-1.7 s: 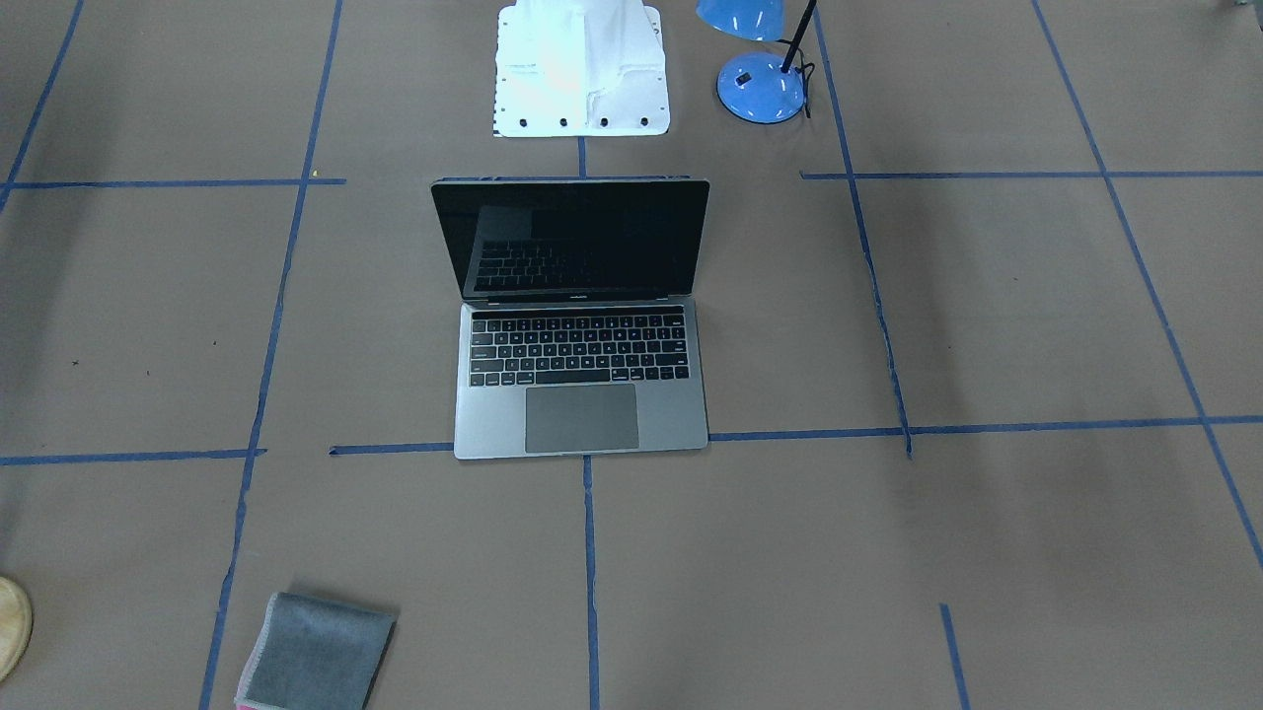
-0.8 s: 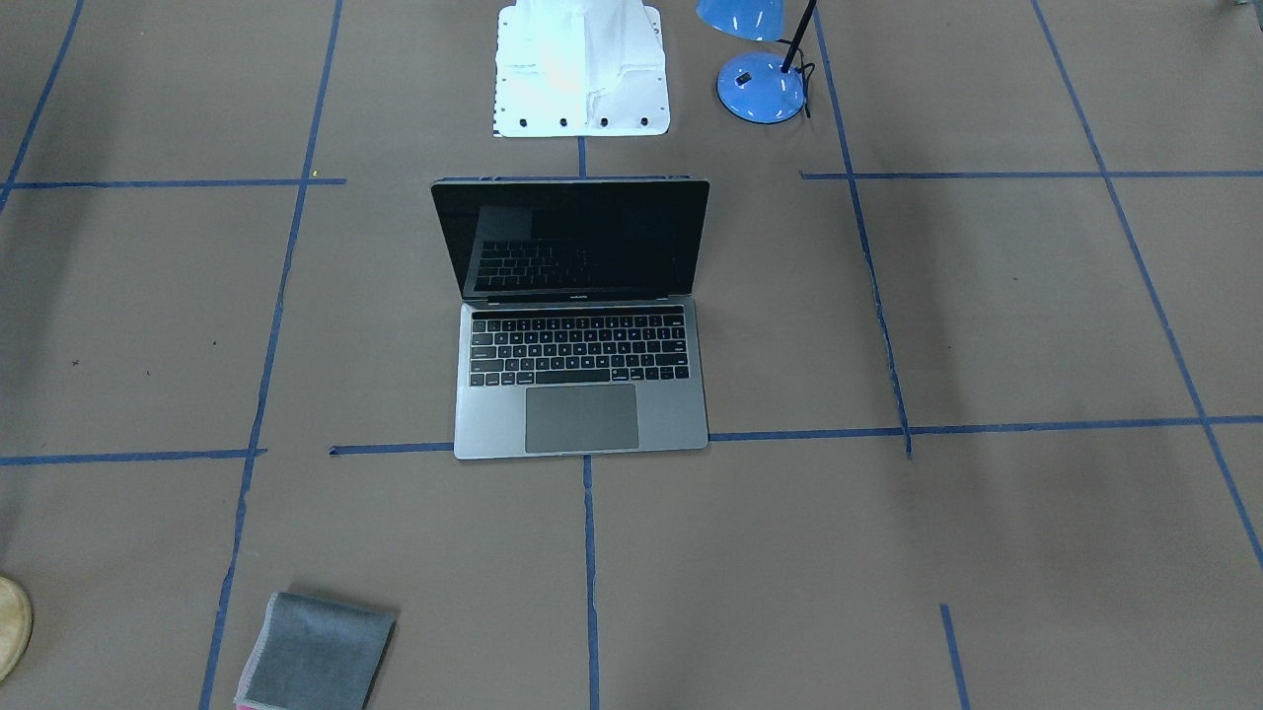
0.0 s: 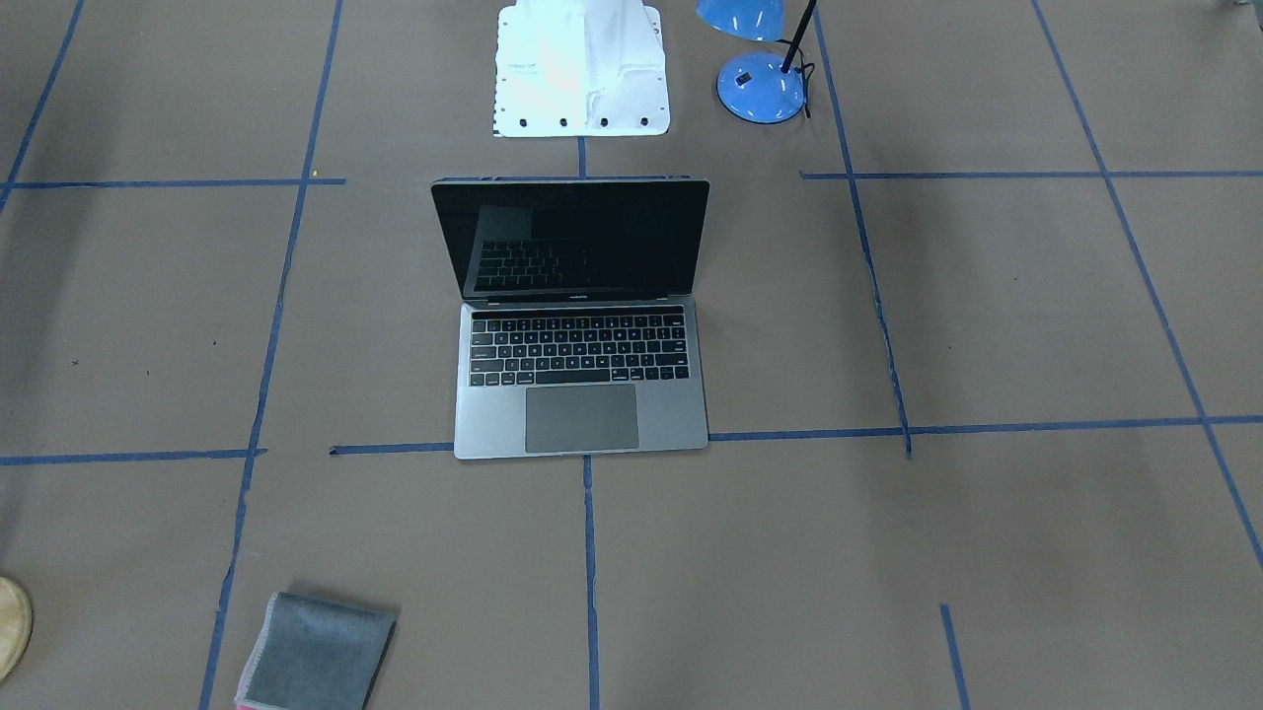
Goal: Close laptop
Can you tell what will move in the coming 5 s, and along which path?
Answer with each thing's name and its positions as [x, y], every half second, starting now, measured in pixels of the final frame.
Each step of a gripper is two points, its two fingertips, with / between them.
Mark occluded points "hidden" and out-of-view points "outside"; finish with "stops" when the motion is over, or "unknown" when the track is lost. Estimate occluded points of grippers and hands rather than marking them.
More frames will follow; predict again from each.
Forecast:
silver laptop: [578, 318] [578, 318] [578, 318] [578, 318] [578, 318] [578, 318] [578, 318] [578, 318] [578, 334] [578, 357] [578, 375]
robot's left gripper: outside outside [1118, 139]/[1041, 126] [870, 76]/[798, 61] [721, 59]/[699, 54] [664, 50]/[664, 50] [631, 102]/[631, 102] [629, 152]/[628, 152] [633, 208]/[633, 208] [639, 261]/[638, 261] [639, 306]/[638, 306]
robot's right gripper: outside outside outside [22, 170]/outside [236, 165]/[203, 177] [414, 155]/[414, 155] [474, 158]/[474, 158] [493, 181]/[493, 181] [500, 217]/[500, 217] [510, 267]/[510, 267] [508, 340]/[508, 340]

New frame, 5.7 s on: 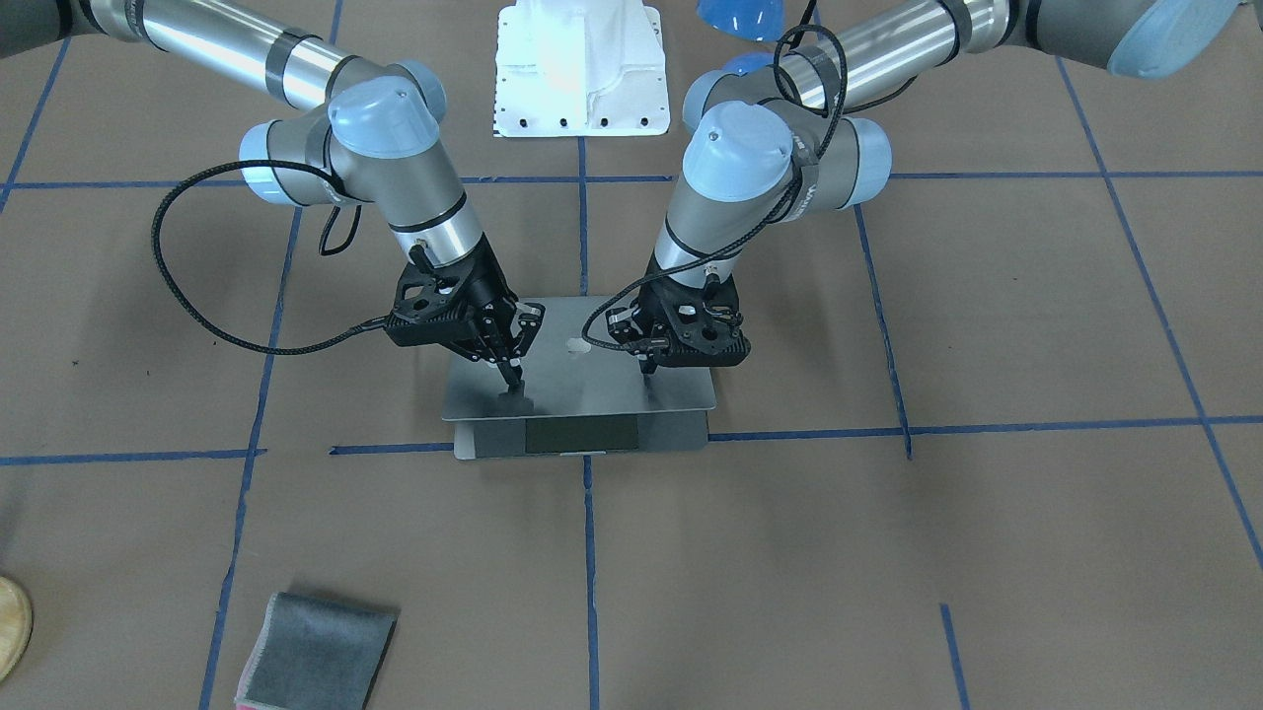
robot's left gripper: [643, 374]/[642, 374] [643, 405]/[642, 405] [655, 422]/[654, 422] [655, 416]/[650, 416] [780, 368]/[717, 371] [1018, 313]/[935, 310] outside/[1202, 262] outside stops
robot's right gripper: [518, 383]/[518, 383] [518, 405]/[518, 405] [515, 412]/[515, 412] [506, 407]/[477, 409] [358, 343]/[273, 349] [108, 276]/[1, 290] outside outside outside outside outside

